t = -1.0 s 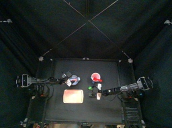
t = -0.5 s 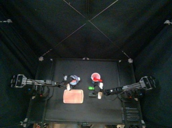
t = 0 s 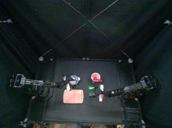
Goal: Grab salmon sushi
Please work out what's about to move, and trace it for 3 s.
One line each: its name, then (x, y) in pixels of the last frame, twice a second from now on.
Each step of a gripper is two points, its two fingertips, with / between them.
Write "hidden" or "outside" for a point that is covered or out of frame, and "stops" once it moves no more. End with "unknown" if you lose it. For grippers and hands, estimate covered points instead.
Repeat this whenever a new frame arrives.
robot's left gripper: (76, 82)/(77, 88) (73, 78)/(76, 83) (72, 78)/(74, 83) (73, 77)/(76, 83) (74, 78)/(76, 83) stops

